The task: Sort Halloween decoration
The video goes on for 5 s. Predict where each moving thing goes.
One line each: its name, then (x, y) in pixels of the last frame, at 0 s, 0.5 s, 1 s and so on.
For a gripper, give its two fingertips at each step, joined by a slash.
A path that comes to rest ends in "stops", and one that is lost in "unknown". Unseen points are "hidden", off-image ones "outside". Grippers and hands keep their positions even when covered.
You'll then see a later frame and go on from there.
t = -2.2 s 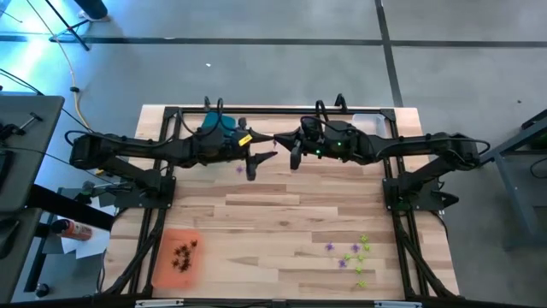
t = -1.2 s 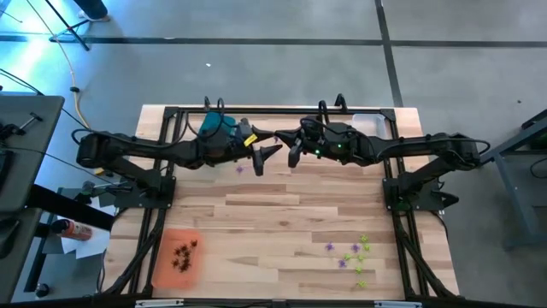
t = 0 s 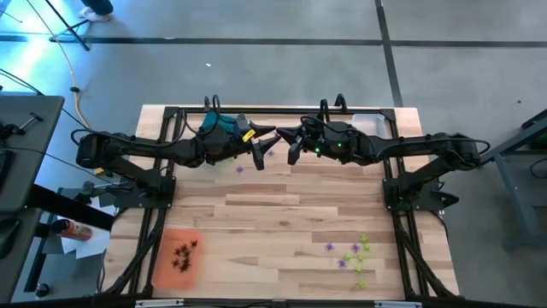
robot's left gripper: (277, 128)/(281, 136) (278, 131)/(279, 133) (252, 141)/(252, 141) (262, 145)/(262, 145) (286, 153)/(286, 153) (284, 151)/(284, 151) (283, 149)/(283, 149) (277, 138)/(278, 144) (245, 144)/(248, 153) stops
robot's right gripper: (277, 130)/(277, 130) (277, 131)/(277, 131) (294, 136)/(300, 127) (293, 151)/(296, 138) (282, 156)/(283, 147) (282, 152)/(282, 147) (282, 148)/(282, 148) (287, 142)/(287, 142) (325, 141)/(325, 141) (363, 130)/(363, 130) (365, 137)/(365, 137)

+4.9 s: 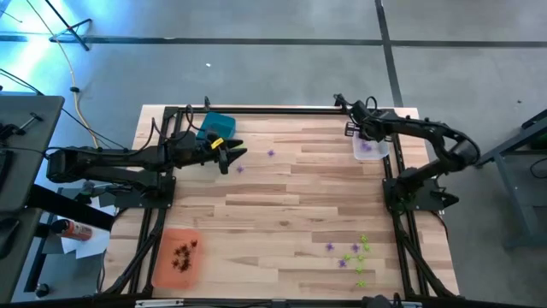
purple toy spider: (239, 169) (239, 169) (239, 169) (239, 169) (239, 169) (239, 169) hidden hidden hidden (271, 157) (271, 157)
robot's left gripper: (244, 143)/(247, 150) (244, 142)/(247, 149) (244, 142)/(247, 149) (244, 142)/(248, 149) (239, 156)/(243, 165) (241, 162)/(241, 172) (241, 164)/(238, 174) (239, 169)/(237, 174) (247, 171)/(247, 171) (268, 158)/(268, 158) (270, 160)/(270, 160)
robot's right gripper: (366, 135)/(366, 135) (365, 133)/(367, 134) (353, 114)/(362, 116) (322, 127)/(324, 120) (315, 129)/(319, 123) (309, 133)/(313, 128) (307, 132)/(311, 127) (307, 131)/(311, 126) (304, 139)/(307, 133) (285, 160)/(285, 148) (276, 164)/(277, 151)

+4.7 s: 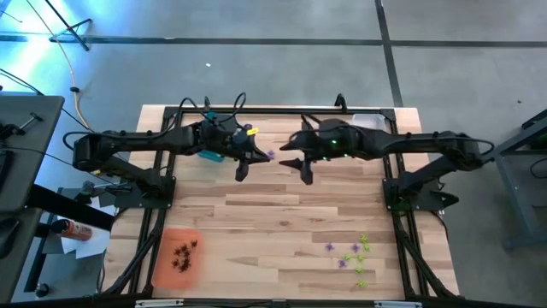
purple toy spider: (271, 157) (271, 157) (271, 156) (271, 155) hidden hidden hidden hidden hidden (360, 135) hidden
robot's left gripper: (270, 160)/(270, 160) (270, 159)/(270, 159) (270, 159)/(270, 159) (271, 158)/(271, 158) (271, 158)/(271, 159) (249, 152)/(251, 161) (244, 159)/(247, 166) (248, 152)/(251, 157) (248, 153)/(251, 159) (246, 150)/(248, 157) (243, 135)/(244, 143)
robot's right gripper: (280, 163)/(281, 150) (274, 165)/(275, 153) (273, 162)/(274, 154) (272, 160)/(273, 156) (272, 158)/(272, 158) (305, 147)/(305, 147) (366, 143)/(366, 143) (363, 139)/(363, 139) (360, 140)/(365, 141) (347, 108)/(356, 108) (314, 134)/(316, 125)

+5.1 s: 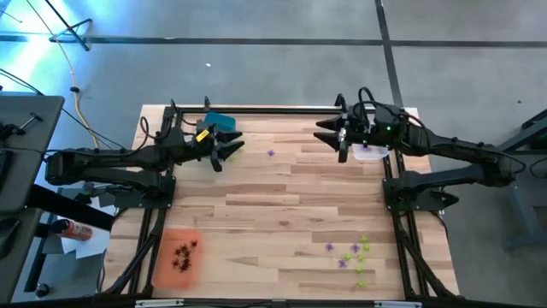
robot's left gripper: (243, 135)/(244, 142) (242, 132)/(244, 139) (242, 132)/(244, 140) (245, 140)/(246, 148) (245, 141)/(246, 148) (245, 141)/(246, 148) (245, 141)/(245, 147) (244, 140)/(245, 146) (244, 141)/(246, 147) (244, 134)/(245, 140) (257, 142)/(259, 151)
robot's right gripper: (314, 133)/(317, 124) (313, 187)/(315, 181) (332, 253)/(337, 247) (326, 246)/(332, 240) (328, 245)/(334, 240) (330, 244)/(334, 240) (333, 227)/(333, 227) (331, 247)/(337, 239) (335, 247)/(339, 240) (339, 225)/(339, 225) (307, 172)/(307, 172)

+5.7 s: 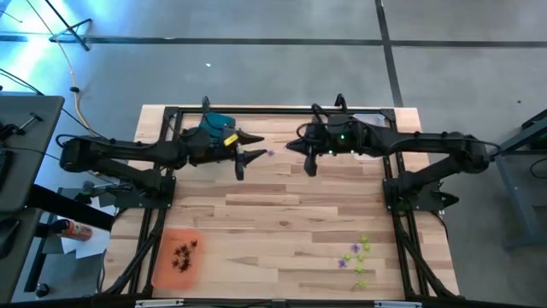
purple toy spider: (285, 147) hidden hidden hidden hidden hidden (362, 139) stops
robot's left gripper: (265, 140)/(267, 150) (236, 132)/(241, 142) (232, 128)/(237, 138) (232, 128)/(237, 137) (232, 128)/(237, 137) (232, 128)/(237, 137) (235, 131)/(239, 140) (246, 133)/(250, 142) (266, 138)/(269, 147) (272, 150)/(274, 158) (270, 156)/(272, 161)
robot's right gripper: (288, 144)/(289, 144) (340, 135)/(340, 135) (368, 132)/(368, 132) (365, 137)/(365, 137) (361, 138)/(368, 138) (353, 113)/(362, 114) (325, 117)/(327, 111) (322, 119)/(324, 113) (309, 126)/(312, 121) (305, 129)/(308, 124) (305, 129)/(309, 124)

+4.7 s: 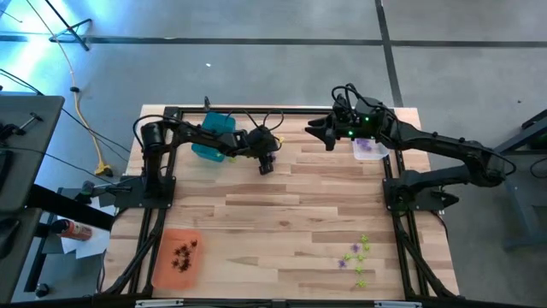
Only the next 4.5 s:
purple toy spider: (271, 153) hidden (279, 136) (281, 144) (283, 145) hidden hidden hidden hidden hidden
robot's left gripper: (273, 150)/(275, 158) (270, 158)/(270, 159) (278, 139)/(278, 139) (279, 146)/(279, 146) (280, 145)/(280, 145) (283, 144)/(283, 144) (283, 142)/(283, 143) (248, 133)/(249, 139) (244, 141)/(246, 146) (245, 129)/(245, 135)
robot's right gripper: (305, 129)/(308, 124) (306, 129)/(309, 124) (303, 135)/(305, 129) (286, 155)/(285, 145) (283, 151)/(283, 142) (283, 149)/(284, 145) (284, 147)/(284, 146) (333, 148)/(333, 148) (365, 137)/(365, 137) (368, 137)/(368, 137)

